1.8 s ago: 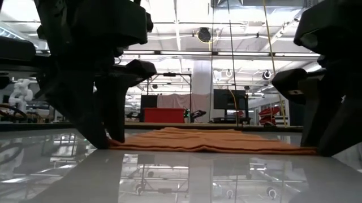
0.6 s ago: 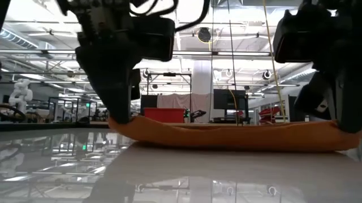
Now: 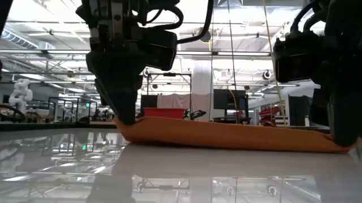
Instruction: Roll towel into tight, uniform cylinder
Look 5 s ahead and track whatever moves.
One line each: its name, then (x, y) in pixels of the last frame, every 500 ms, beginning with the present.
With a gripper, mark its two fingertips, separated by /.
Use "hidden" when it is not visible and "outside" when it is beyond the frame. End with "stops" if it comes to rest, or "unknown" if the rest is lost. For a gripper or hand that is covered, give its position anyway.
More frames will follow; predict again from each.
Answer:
orange towel: (225, 136) (227, 136) (220, 137) (207, 140) (206, 140) (207, 140) (213, 138) (220, 138) (227, 138) (234, 139) (228, 138)
robot's left gripper: (127, 125)/(127, 125) (127, 131)/(127, 130) (121, 130)/(121, 129) (127, 127)/(127, 126) (129, 126)/(130, 125) (129, 126)/(130, 125) (121, 126)/(121, 125) (118, 115)/(118, 115) (133, 118)/(133, 118) (135, 138)/(135, 138) (132, 140)/(132, 139)
robot's right gripper: (347, 143)/(347, 144) (336, 137)/(336, 137) (339, 131)/(338, 137) (354, 74)/(327, 84) (334, 127)/(301, 124) (332, 151)/(302, 145) (314, 150)/(313, 150) (312, 94)/(312, 94) (324, 124)/(324, 124) (323, 139)/(323, 139) (337, 148)/(336, 151)

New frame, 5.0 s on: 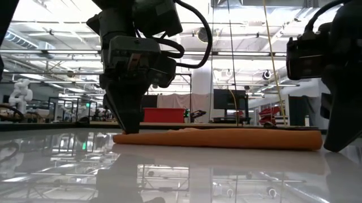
orange towel: (228, 138) (228, 138) (227, 138) (221, 139) (212, 139) (210, 139) (216, 139) (230, 141) (243, 131) (243, 134) (243, 138)
robot's left gripper: (132, 140)/(132, 139) (132, 140)/(133, 139) (132, 140)/(132, 139) (129, 140)/(130, 139) (120, 108)/(118, 104) (148, 84)/(132, 80) (138, 135)/(119, 141) (136, 146)/(135, 147) (135, 114)/(134, 113) (120, 130)/(120, 129) (106, 129)/(105, 127)
robot's right gripper: (337, 148)/(336, 151) (324, 98)/(306, 105) (305, 118)/(286, 120) (303, 154)/(294, 152) (306, 159)/(306, 159) (310, 162)/(309, 162) (308, 161)/(308, 161) (317, 158)/(317, 158) outside outside outside

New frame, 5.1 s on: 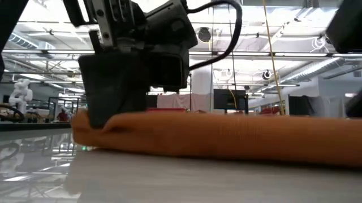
orange towel: (243, 139) (245, 137) (246, 136) (247, 135) (247, 135) (240, 139) (232, 139) (236, 142) (240, 144) (243, 146) (244, 144)
robot's left gripper: (101, 132)/(100, 130) (113, 127)/(112, 124) (118, 132)/(118, 129) (132, 131)/(132, 128) (134, 136)/(135, 134) (133, 132)/(133, 128) (153, 120)/(151, 94) (149, 81)/(117, 70) (140, 139)/(106, 144) (142, 146)/(112, 153) (128, 157)/(124, 158)
robot's right gripper: outside outside outside outside outside/(351, 122) outside/(346, 147) outside outside outside outside outside

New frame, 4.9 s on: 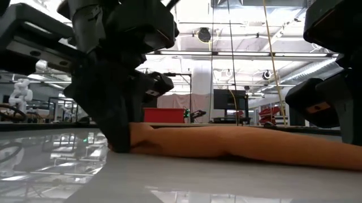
orange towel: (244, 145) (241, 140) (244, 131) (244, 133) (243, 132) (242, 131) (235, 135) (229, 140) stops
robot's left gripper: (129, 158)/(126, 159) (124, 140)/(121, 138) (147, 122)/(145, 120) (146, 126)/(144, 123) (144, 125)/(142, 122) (142, 123)/(140, 120) (138, 122)/(136, 119) (121, 146)/(114, 142) (146, 123)/(119, 109) (148, 98)/(101, 98) (144, 134)/(114, 144)
robot's right gripper: outside outside/(348, 98) outside/(355, 125) outside/(356, 150) outside/(327, 124) outside/(353, 115) outside/(352, 152) (356, 170)/(354, 170) outside outside outside

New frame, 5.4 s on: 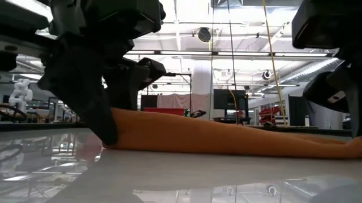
orange towel: (226, 139) (239, 126) (234, 133) (233, 134) (232, 135) (239, 135) (247, 136) (247, 134) (248, 132) (254, 136) (260, 137)
robot's left gripper: (133, 138)/(113, 142) (113, 150)/(103, 151) (128, 144)/(96, 147) (143, 108)/(119, 113) (146, 102)/(110, 108) (143, 126)/(109, 133) (147, 139)/(132, 144) (139, 138)/(137, 137) (151, 128)/(151, 126) (145, 153)/(145, 151) (143, 155)/(144, 153)
robot's right gripper: outside (348, 79)/(348, 79) (353, 123)/(353, 123) (346, 124)/(346, 124) (345, 124)/(345, 124) (336, 123)/(336, 123) (328, 120)/(328, 120) (357, 117)/(357, 117) outside outside outside

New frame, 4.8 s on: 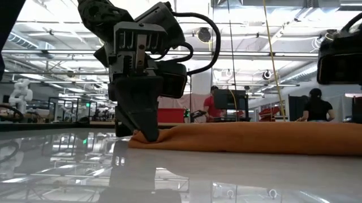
orange towel: (259, 138) (262, 136) (262, 137) (262, 136) (260, 138) (264, 134) (264, 134) (263, 135) (258, 136) (242, 137) (233, 138)
robot's left gripper: (144, 154)/(144, 153) (143, 155)/(143, 154) (142, 155)/(142, 154) (142, 155)/(142, 154) (143, 154)/(143, 152) (145, 153)/(145, 151) (147, 151)/(147, 149) (148, 149)/(148, 147) (147, 148)/(148, 146) (145, 146)/(145, 144) (143, 141)/(143, 136)
robot's right gripper: outside outside outside/(347, 114) outside/(344, 97) outside/(337, 129) outside/(326, 137) outside/(316, 99) outside/(345, 92) outside/(336, 126) outside/(325, 138) (329, 154)/(325, 153)

